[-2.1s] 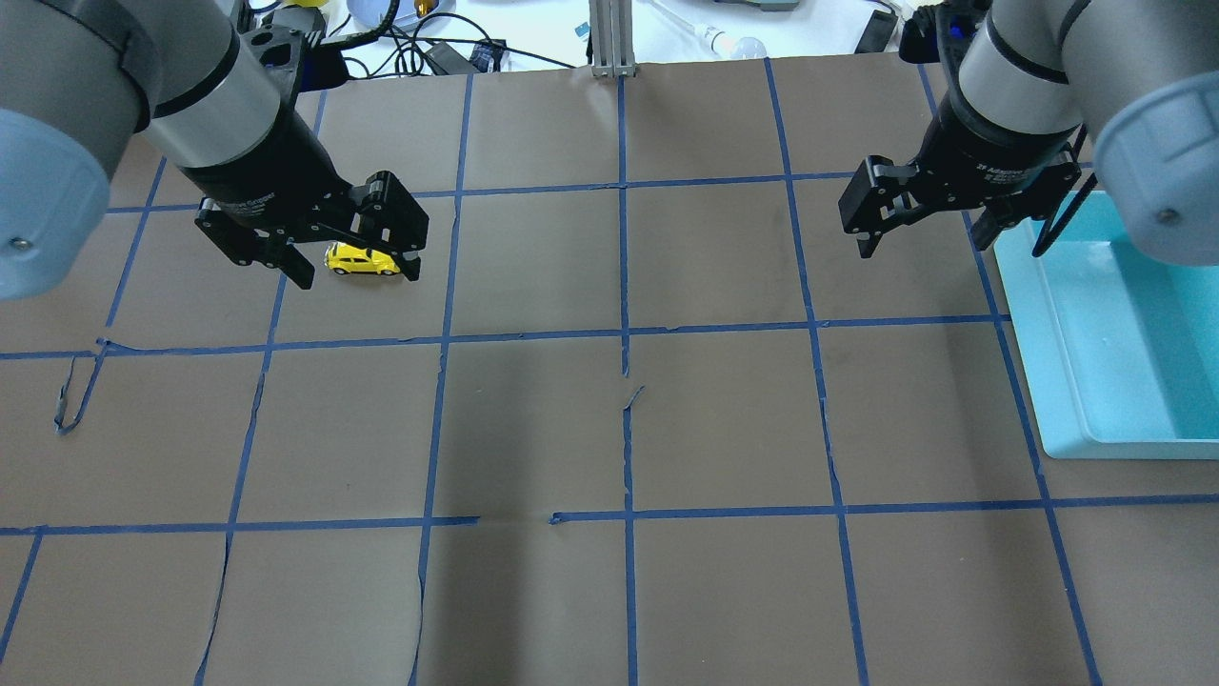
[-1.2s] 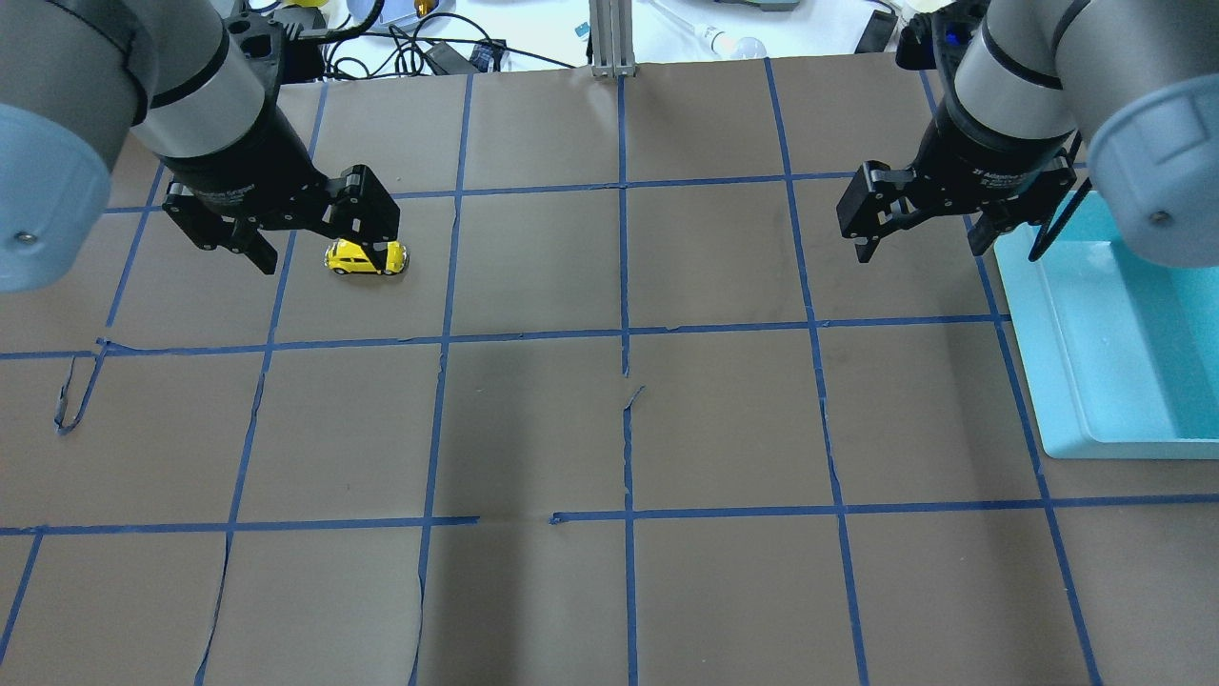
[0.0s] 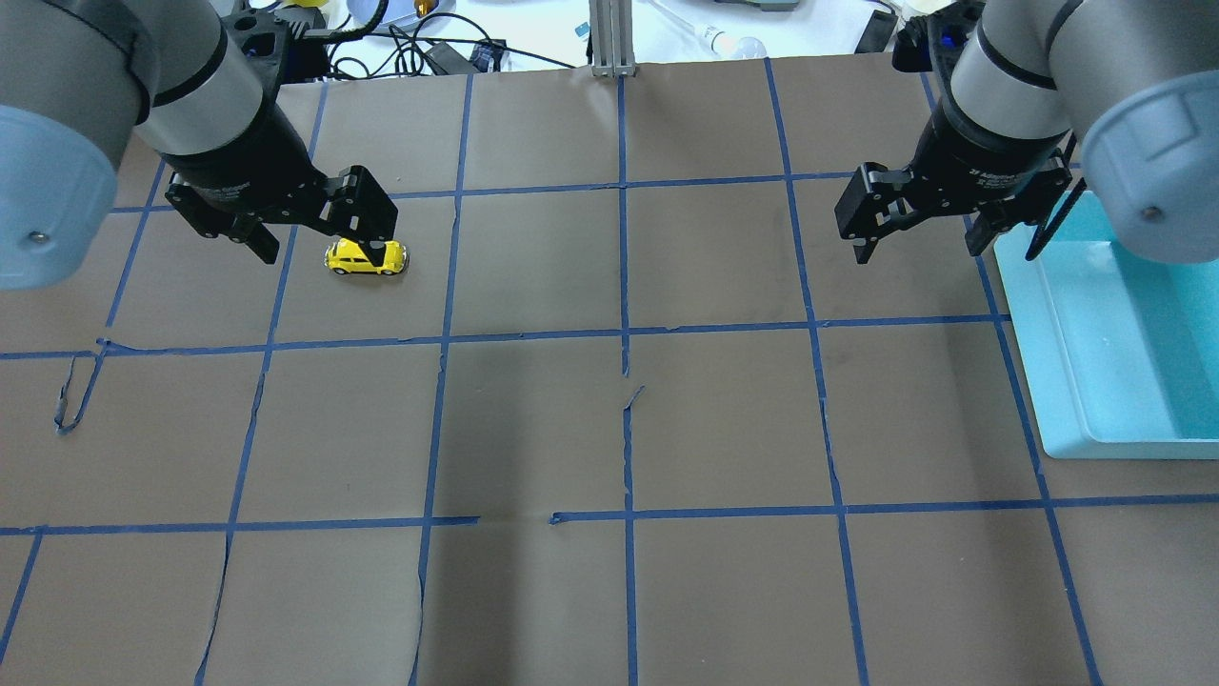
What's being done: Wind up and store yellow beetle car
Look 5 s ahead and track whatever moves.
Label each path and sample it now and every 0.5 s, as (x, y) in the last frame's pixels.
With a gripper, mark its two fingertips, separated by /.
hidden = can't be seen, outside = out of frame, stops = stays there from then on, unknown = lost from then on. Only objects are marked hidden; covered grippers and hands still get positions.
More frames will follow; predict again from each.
robot's left gripper: (281, 260)/(379, 261) (282, 261)/(379, 262) (281, 260)/(378, 262) (281, 260)/(378, 262) (281, 260)/(378, 262) (291, 226)/(376, 248) (337, 217)/(379, 265) (359, 213)/(360, 269) (375, 201)/(354, 254) (378, 217)/(356, 265) (373, 227)/(353, 271)
robot's right gripper: (864, 254)/(966, 247) (864, 254)/(966, 247) (864, 256)/(966, 249) (863, 255)/(965, 249) (848, 253)/(949, 249) stops

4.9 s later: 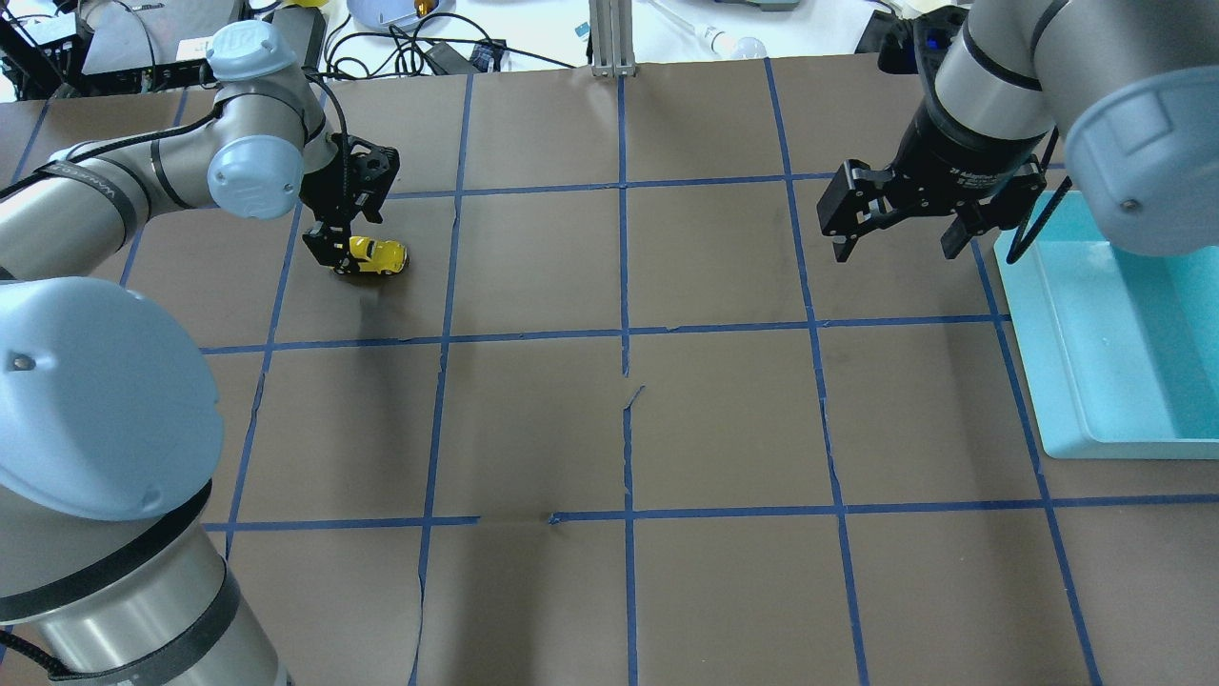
yellow toy beetle car: (366, 257) (366, 257) (366, 257) (366, 258) (365, 259) (362, 258) (358, 258) (345, 261) (330, 263) (317, 264) (305, 265)
robot's left gripper: (374, 225)/(354, 271) (366, 239)/(349, 278) (361, 243)/(347, 279) (361, 248)/(351, 272) (359, 246)/(352, 270) (359, 244)/(353, 268) (353, 249)/(347, 273) (341, 252)/(335, 276) (324, 254)/(318, 278) (312, 255)/(306, 280) (301, 257)/(295, 281)

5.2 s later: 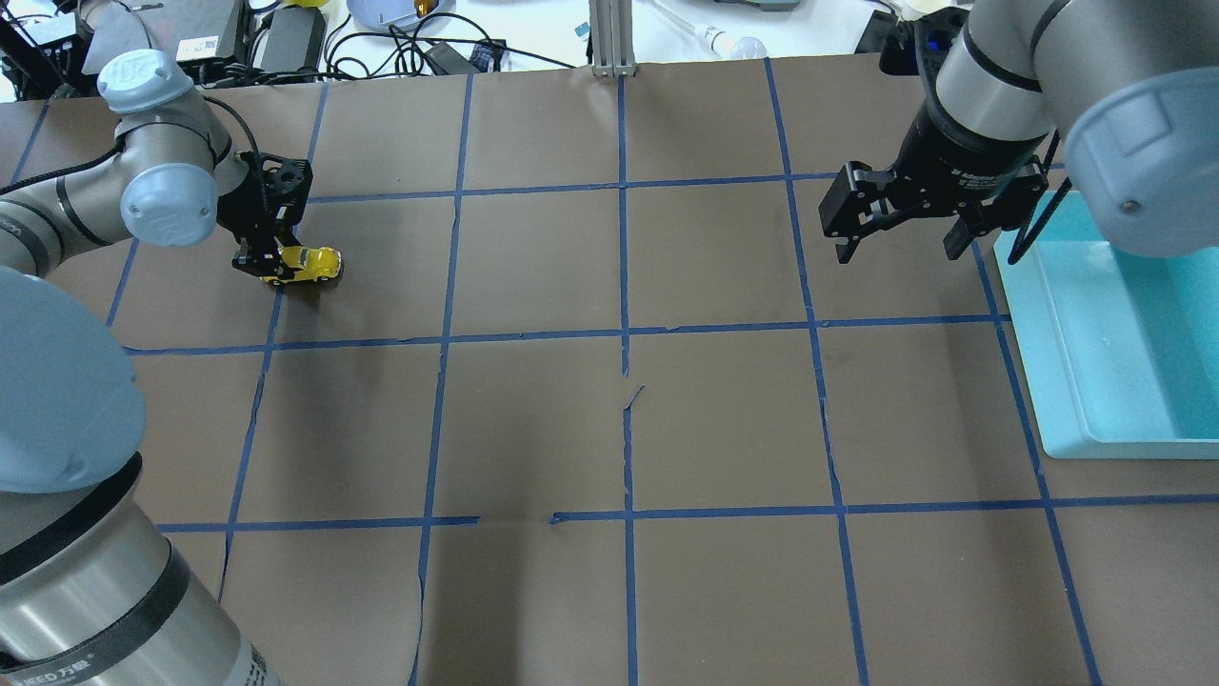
yellow toy beetle car: (301, 265) (298, 266) (295, 267) (288, 267) (277, 269) (278, 269) (349, 266) (542, 258) (770, 249) (866, 244) (949, 240)
robot's left gripper: (297, 257)/(291, 281) (292, 258)/(285, 282) (291, 257)/(283, 281) (286, 257)/(278, 281) (272, 260)/(264, 284) (270, 259)/(262, 284) (268, 240)/(254, 289) (268, 240)/(254, 288) (279, 226)/(271, 275) (293, 181)/(324, 228) (273, 163)/(341, 183)
robot's right gripper: (845, 254)/(945, 251) (845, 254)/(945, 251) (846, 255)/(946, 252) (847, 256)/(947, 253) (849, 253)/(949, 250) (849, 252)/(949, 249) (849, 251)/(949, 249) (850, 242)/(949, 239) (849, 232)/(948, 229) stops

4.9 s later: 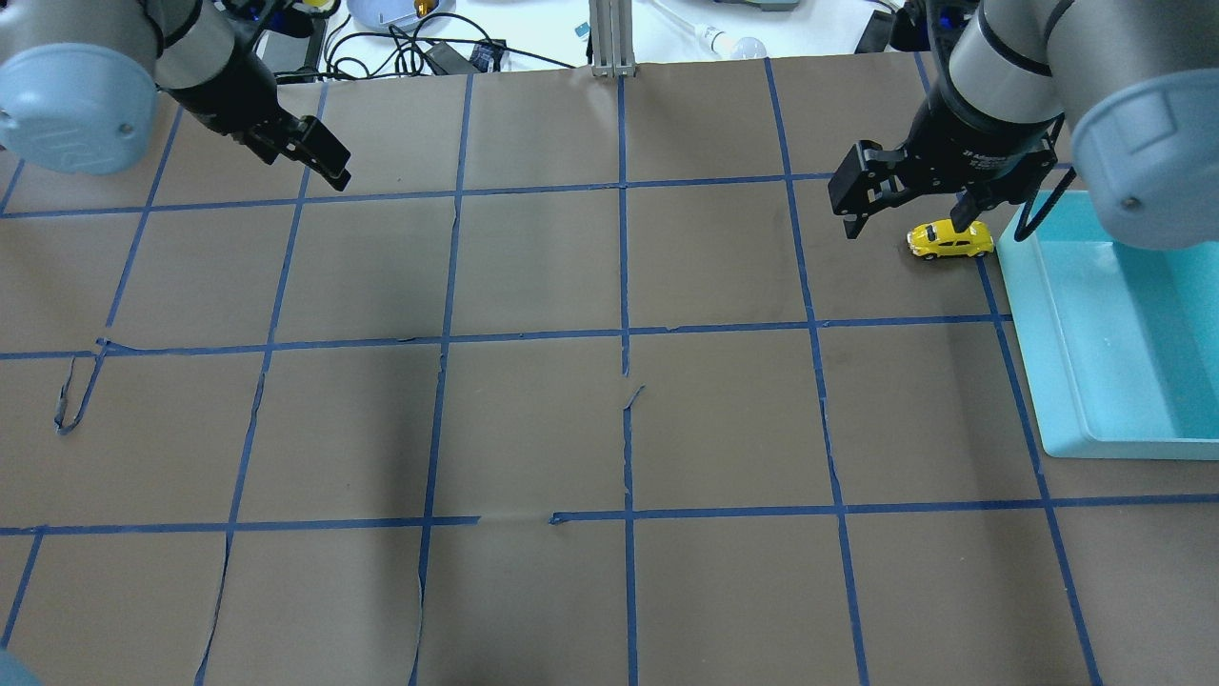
yellow toy beetle car: (949, 240) (949, 240) (949, 240) (949, 240) (949, 240) (949, 240) (951, 242) (952, 241) (949, 225) (946, 209) (985, 211)
robot's left gripper: (279, 164)/(343, 188) (234, 181)/(318, 188) (268, 208)/(360, 212) (258, 209)/(353, 215) (248, 206)/(345, 211) (245, 201)/(342, 206) (242, 191)/(338, 195) stops
robot's right gripper: (853, 229)/(951, 224) (858, 223)/(941, 201) (902, 223)/(958, 178) (938, 232)/(962, 173) (949, 242)/(958, 184) (949, 251)/(955, 194) (945, 262)/(950, 208) (945, 256)/(948, 222) (949, 241)/(951, 214) (926, 222)/(928, 194) (982, 191)/(981, 162)

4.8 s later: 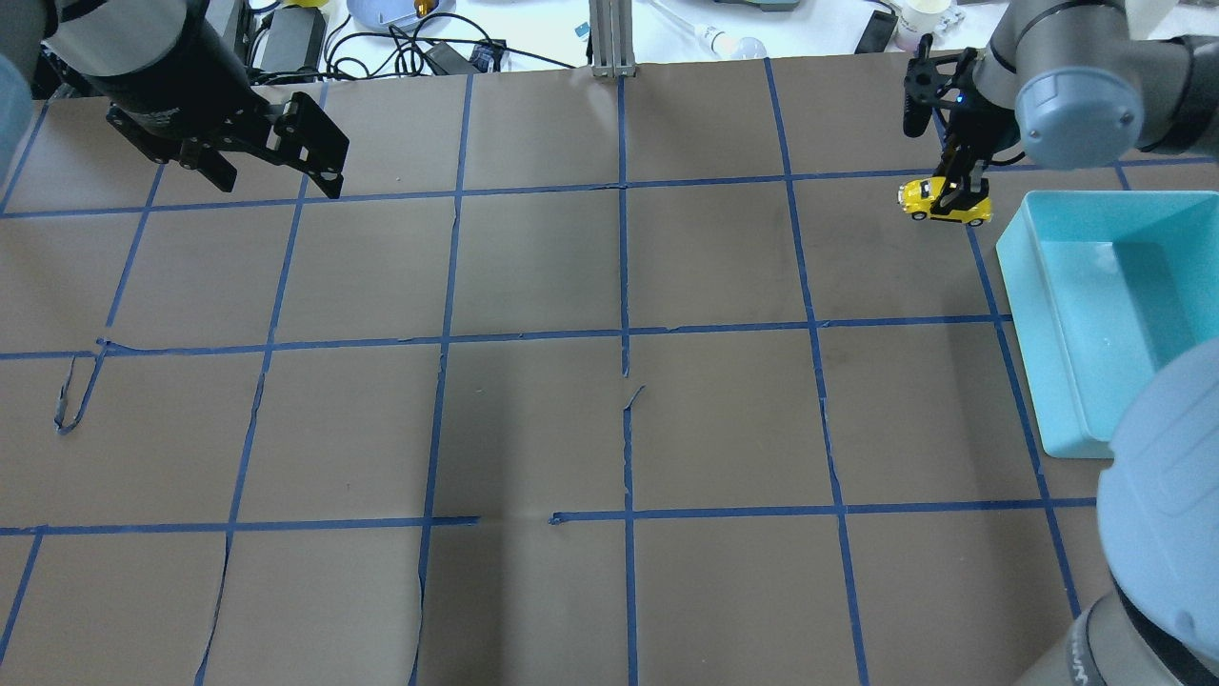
yellow toy beetle car: (945, 200) (1041, 226) (1137, 251) (1154, 285) (1120, 311) (1091, 324) stops
robot's right gripper: (943, 207)/(944, 178) (1069, 185)/(1063, 155) (1194, 251)/(1185, 221) (1153, 302)/(1145, 273) (1120, 326)/(1114, 297) (1137, 325)/(1128, 272) (1190, 281)/(1200, 216) (1166, 241)/outside (1071, 198)/(1174, 195) (918, 207)/(1022, 211) (859, 220)/(965, 228)

